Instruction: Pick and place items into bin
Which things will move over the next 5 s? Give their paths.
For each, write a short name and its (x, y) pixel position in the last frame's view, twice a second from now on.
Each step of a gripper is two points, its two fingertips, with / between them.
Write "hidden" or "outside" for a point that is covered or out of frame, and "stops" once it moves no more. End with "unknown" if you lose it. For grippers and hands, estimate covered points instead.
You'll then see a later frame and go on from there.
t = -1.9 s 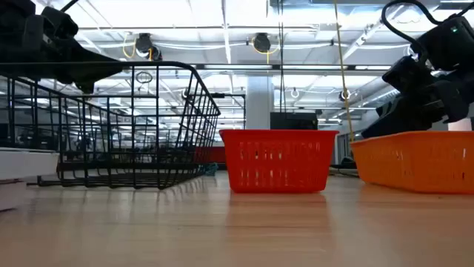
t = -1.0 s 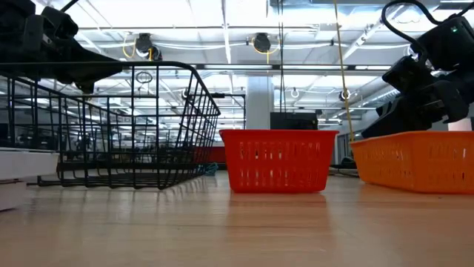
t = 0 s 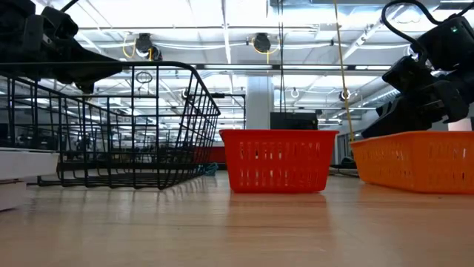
robot's left gripper: (123, 67)/(121, 65) (123, 67)/(121, 65) (124, 57)/(122, 53) outside outside outside (107, 20)/(103, 14) (114, 29)/(111, 23) stops
robot's right gripper: (365, 142)/(365, 142) (361, 136)/(361, 136) (345, 65)/(345, 65) (361, 5)/(361, 5) outside (310, 33)/(311, 37) (327, 76)/(332, 79) (342, 127)/(348, 128) (349, 157)/(355, 157) (349, 176)/(355, 174) (338, 172)/(339, 172)

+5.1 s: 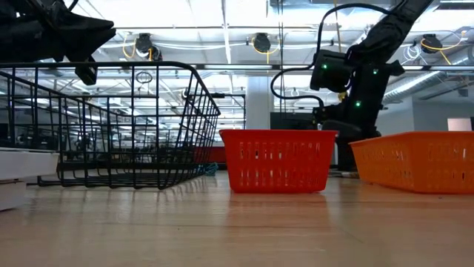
gray coiled cable: (338, 174) (329, 158) (297, 108) (258, 53) (213, 36) (185, 56) (188, 107) (168, 148) (154, 161) stops
robot's left gripper: (115, 31)/(112, 25) (116, 31)/(113, 26) (121, 41)/(118, 32) (125, 49)/(117, 26) (125, 48)/(117, 26) (125, 48)/(117, 25) (123, 37)/(112, 14) (122, 37)/(112, 14) (123, 44)/(113, 20) (124, 47)/(114, 24) (124, 47)/(114, 24)
robot's right gripper: (336, 171)/(336, 171) (328, 161)/(328, 161) (295, 104)/(295, 104) (260, 57)/(260, 57) (215, 43)/(215, 43) (189, 63)/(189, 64) (183, 64)/(185, 66) (180, 43)/(186, 52) (224, 58)/(230, 62) (277, 93)/(285, 95) (291, 120)/(300, 122)

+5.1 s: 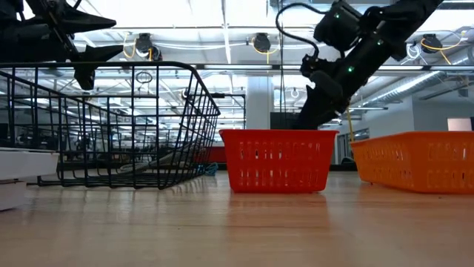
white charger block: hidden hidden hidden hidden hidden hidden hidden (272, 109) (264, 136) (256, 164) (254, 170)
robot's right gripper: (289, 122)/(299, 126) (288, 147)/(298, 147) (288, 152)/(297, 152) (290, 152)/(295, 152) (285, 139)/(290, 140) (270, 105)/(272, 108) (266, 71)/(264, 79) (266, 88)/(263, 96) (262, 98)/(260, 107) (250, 71)/(248, 83) (257, 110)/(264, 114)

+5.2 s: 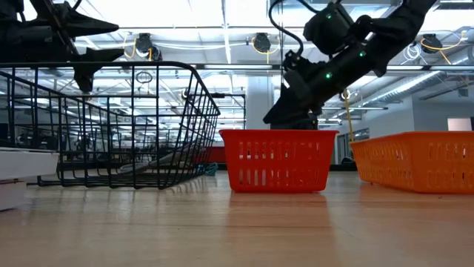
white charger block: hidden hidden hidden hidden hidden (272, 96) (277, 116) (278, 143) (282, 156) (287, 167) (287, 167)
robot's left gripper: (125, 51)/(117, 29) (125, 53)/(118, 32) (126, 55)/(119, 33) (126, 56)/(119, 35) (126, 56)/(119, 35) (126, 57)/(120, 36) (125, 54)/(119, 32) (126, 54)/(119, 33) (126, 54)/(119, 33) (129, 42)/(128, 24) (160, 51)/(169, 43)
robot's right gripper: (260, 115)/(269, 119) (263, 131)/(274, 134) (260, 152)/(271, 153) (260, 152)/(267, 153) (254, 108)/(258, 112) (257, 78)/(256, 86) (263, 112)/(262, 116) (262, 124)/(262, 129) (242, 87)/(244, 97) (242, 78)/(244, 89) (244, 74)/(246, 88)

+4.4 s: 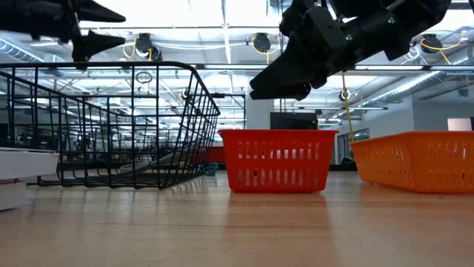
gray coiled cable: (154, 161) (154, 161) (154, 161) (154, 161) (154, 161) (154, 161) (154, 161) (154, 161) (134, 160) (128, 159) (127, 159)
teal coiled cable: (201, 169) (201, 169) (201, 169) (201, 169) (201, 169) (201, 169) (201, 169) (200, 169) (196, 165) (198, 111) (175, 69)
black wire basket: (108, 126) (108, 126) (108, 126) (108, 126) (108, 126) (108, 126) (108, 126) (108, 126) (94, 121) stops
robot's left gripper: (127, 42)/(125, 22) (158, 46)/(166, 36) (177, 93)/(189, 84) (182, 128)/(196, 120) (189, 143)/(204, 136) (190, 149)/(205, 145) (192, 166)/(208, 162) (193, 173)/(208, 169) (197, 168)/(198, 168) (202, 119)/(203, 119) (181, 62)/(182, 61)
robot's right gripper: (242, 78)/(244, 89) (243, 75)/(245, 88) (257, 84)/(258, 99) (268, 100)/(268, 112) (276, 112)/(276, 123) stops

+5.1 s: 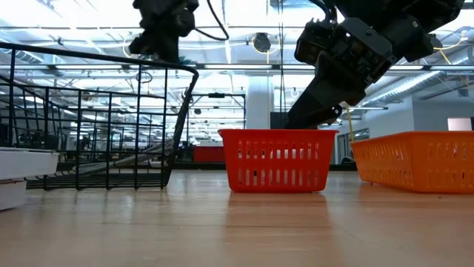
gray coiled cable: (127, 159) (127, 159) (137, 159) (143, 161) stops
teal coiled cable: (169, 62) (150, 119) (156, 124) (137, 150) (127, 161) stops
black wire basket: (90, 120) (90, 120) (95, 122) (98, 123) stops
robot's left gripper: (173, 68)/(174, 66) (150, 122)/(151, 121) (164, 126)/(166, 124) (152, 131)/(155, 129) (150, 126)/(158, 118) (146, 75)/(151, 58) (90, 9)/outside outside outside outside outside
robot's right gripper: (276, 109)/(276, 122) (275, 107)/(274, 120) (272, 103)/(271, 117) (272, 103)/(271, 117) (271, 101)/(272, 117) (259, 22)/(257, 55) outside outside outside outside/(133, 57) outside/(135, 71)

